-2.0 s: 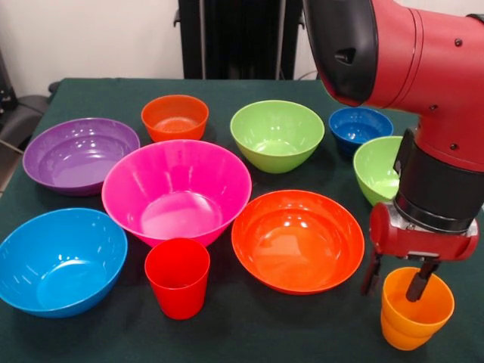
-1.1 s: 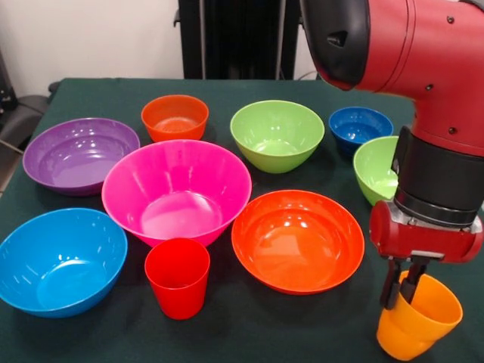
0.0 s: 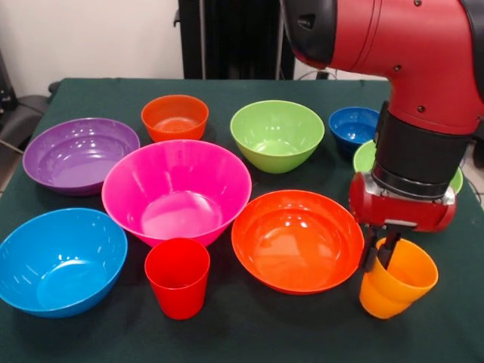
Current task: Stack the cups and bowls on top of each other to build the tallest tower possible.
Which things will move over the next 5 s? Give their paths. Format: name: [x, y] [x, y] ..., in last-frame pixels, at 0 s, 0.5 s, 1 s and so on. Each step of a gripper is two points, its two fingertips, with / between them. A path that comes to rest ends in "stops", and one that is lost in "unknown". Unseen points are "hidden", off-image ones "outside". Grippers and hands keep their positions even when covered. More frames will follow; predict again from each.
orange cup: [396, 278] [396, 250] [403, 228] [416, 194] [401, 149] [321, 124] [217, 133] [192, 153] [201, 173] [214, 187] [215, 203]
gripper: [377, 273]/[377, 273] [374, 250]/[374, 250] [379, 225]/[379, 225] [391, 199]/[391, 199] [377, 155]/[377, 155] [316, 110]/[316, 110] [193, 114]/[193, 114] [133, 137]/[133, 137] [159, 163]/[159, 163] [183, 178]/[183, 178] [181, 196]/[181, 196]

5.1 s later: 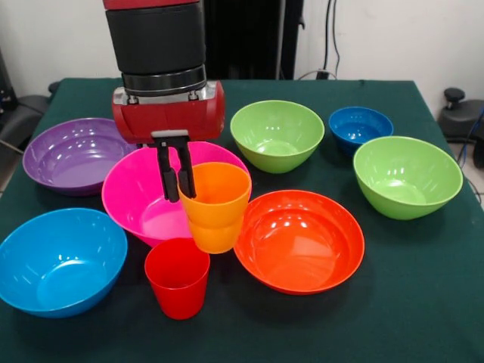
orange cup: [215, 206] [219, 210] [225, 212] [232, 212] [228, 212] [211, 213] [192, 213] [187, 213] [190, 215] [188, 217] [180, 232]
gripper: [185, 202]/[185, 202] [194, 209]/[194, 209] [194, 209]/[194, 209] [206, 209]/[206, 209] [203, 209]/[203, 209] [180, 209]/[180, 209] [165, 209]/[165, 209] [159, 209]/[159, 209] [164, 211]/[164, 211] [162, 212]/[162, 212] [151, 228]/[151, 228]

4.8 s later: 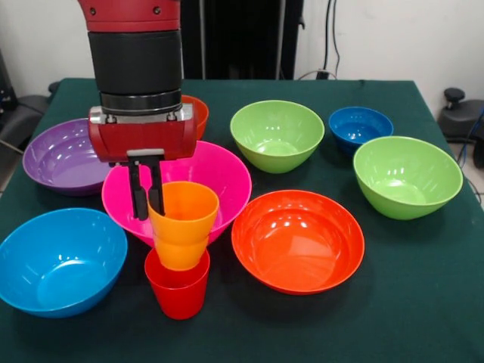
orange cup: [182, 225] [176, 243] [183, 253] [204, 257] [214, 260] [216, 261] stops
red cup: [178, 278] [178, 278] [184, 273] [204, 272] [214, 273] stops
gripper: [156, 219]/[156, 219] [149, 241]/[149, 241] [160, 249]/[160, 249] [183, 256]/[183, 256] [190, 262]/[190, 262] [192, 262]/[192, 262] [209, 266]/[187, 270] [227, 267]/[193, 273] [232, 255]/[196, 261] [207, 222]/[167, 226] [178, 167]/[133, 169]

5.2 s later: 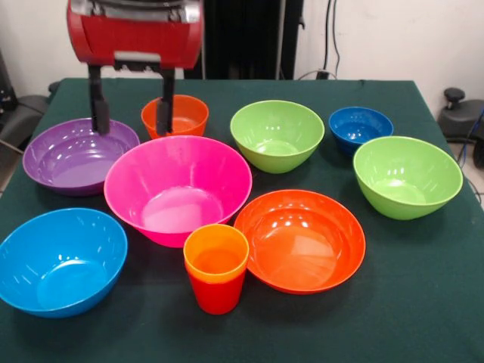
gripper: [162, 140]/[117, 139] [120, 105]/[75, 100] [112, 99]/[70, 94] [118, 94]/[79, 89] [133, 87]/[97, 83] [181, 72]/[148, 70] [275, 29]/[241, 29] [347, 5]/[313, 1] [362, 17]/[332, 13] [359, 50]/[334, 46] [358, 69]/[335, 64]

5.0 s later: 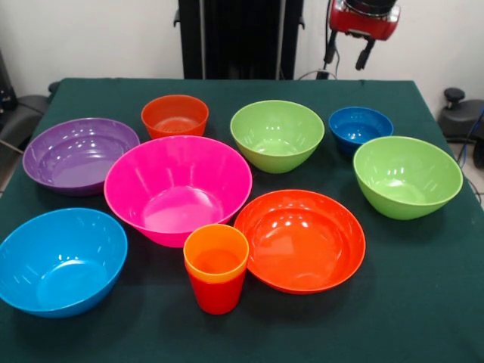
green bowl: [277, 135] [277, 135] [277, 135] [277, 135] [277, 135] [277, 135] [277, 135] [276, 135] [272, 133] [270, 129] [270, 127]
gripper: [358, 69]/[335, 64] [352, 84]/[330, 78] [338, 101]/[318, 95] [336, 117]/[316, 110] [343, 125]/[323, 118] [346, 122]/[326, 114] [332, 91]/[313, 80] [339, 113]/[318, 104] [347, 133]/[325, 124] [347, 136]/[324, 127] [347, 137]/[324, 128]

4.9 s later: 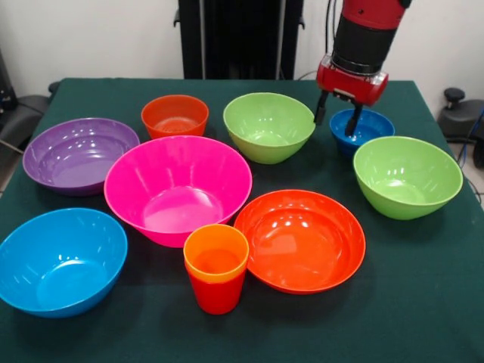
small blue bowl: [361, 134] [361, 134] [362, 134] [362, 133] [355, 132] [349, 132] [361, 135] [374, 138] [391, 141] [402, 141] [396, 133]
green bowl: [407, 177] [407, 177] [407, 177] [407, 177] [407, 177] [407, 177] [407, 177] [413, 180] [421, 191] [424, 197] [424, 197]
gripper: [346, 137]/[324, 128] [353, 140]/[330, 131] [357, 140]/[334, 132] [356, 142]/[334, 134] [349, 144]/[328, 136] [340, 148]/[320, 139] [349, 152]/[327, 143] [367, 151]/[344, 144] [374, 152]/[355, 146] [374, 147]/[373, 146] [367, 127]/[367, 127]

